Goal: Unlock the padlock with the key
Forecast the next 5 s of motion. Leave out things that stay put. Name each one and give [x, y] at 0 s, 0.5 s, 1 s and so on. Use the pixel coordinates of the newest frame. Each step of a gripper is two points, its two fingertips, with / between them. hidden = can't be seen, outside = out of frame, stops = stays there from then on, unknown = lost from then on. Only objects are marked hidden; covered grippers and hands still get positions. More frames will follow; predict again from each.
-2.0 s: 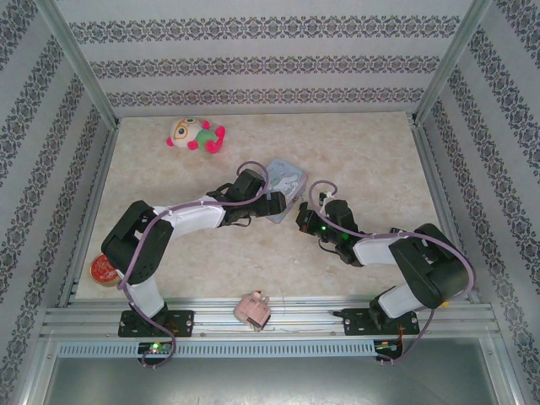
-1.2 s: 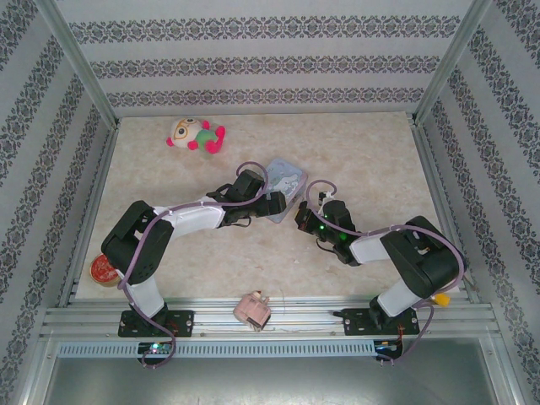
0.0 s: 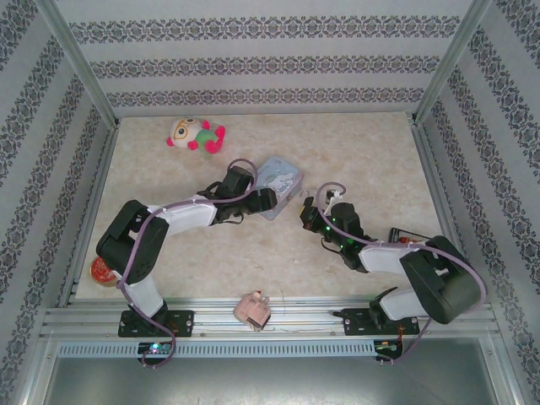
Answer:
small black padlock: [308, 199] [318, 203] [327, 200] [331, 201] [331, 204] [331, 206] [332, 207] [330, 208] stops
robot's left gripper: [251, 206]/[272, 201] [237, 201]/[260, 193] [235, 193]/[259, 186] [227, 197]/[250, 188] [224, 199]/[248, 190] [224, 199]/[247, 189] [224, 199]/[247, 189] [226, 199]/[248, 188] [227, 200]/[249, 189] [227, 200]/[249, 189] [235, 197]/[253, 187]
robot's right gripper: [302, 209]/[302, 209] [313, 215]/[313, 215] [326, 213]/[327, 213] [330, 210]/[331, 210] [331, 216]/[332, 216] [331, 219]/[340, 218] [328, 203]/[343, 202] [341, 206]/[348, 207] [329, 207]/[336, 206] [312, 177]/[324, 177] [288, 163]/[300, 163]

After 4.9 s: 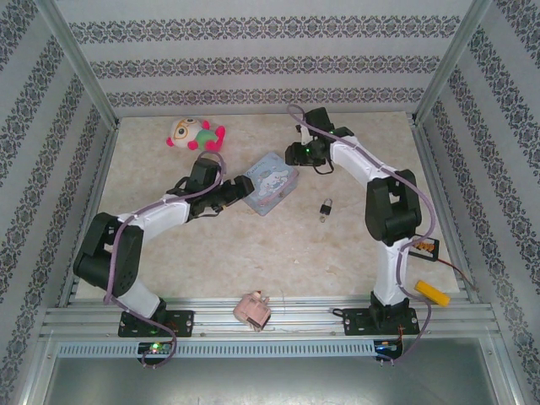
robot's left gripper: [233, 199]/[251, 188] [241, 192]/[256, 184] [248, 185]/[261, 178] [246, 189]/[259, 182] [233, 183]/[254, 171] [183, 176]/[207, 164] [148, 195]/[178, 184] [135, 197]/[166, 189] [144, 191]/[175, 189] [154, 192]/[184, 193] [164, 197]/[192, 199]
robot's right gripper: [290, 160]/[302, 161] [284, 170]/[295, 172] [293, 192]/[304, 195] [291, 192]/[301, 195] [290, 189]/[309, 194] [322, 183]/[352, 190] [356, 196]/[388, 205] [372, 199]/[403, 212] [369, 201]/[399, 210] [366, 203]/[399, 209] [369, 205]/[401, 212]

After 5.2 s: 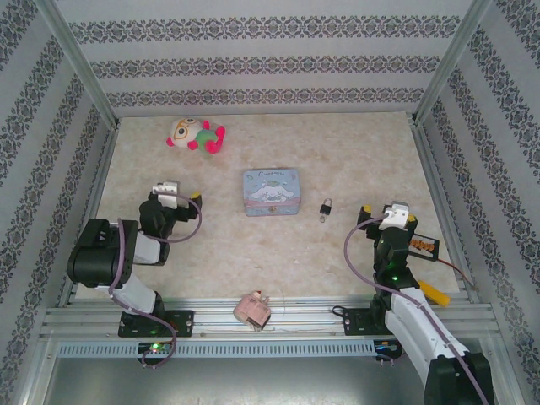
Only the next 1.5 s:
robot's left gripper: [168, 189]/[195, 193] [161, 188]/[190, 189] [155, 191]/[183, 189] [158, 187]/[186, 187]
robot's right gripper: [371, 206]/[403, 213] [372, 206]/[403, 213] [362, 192]/[392, 197] [353, 184]/[382, 186]

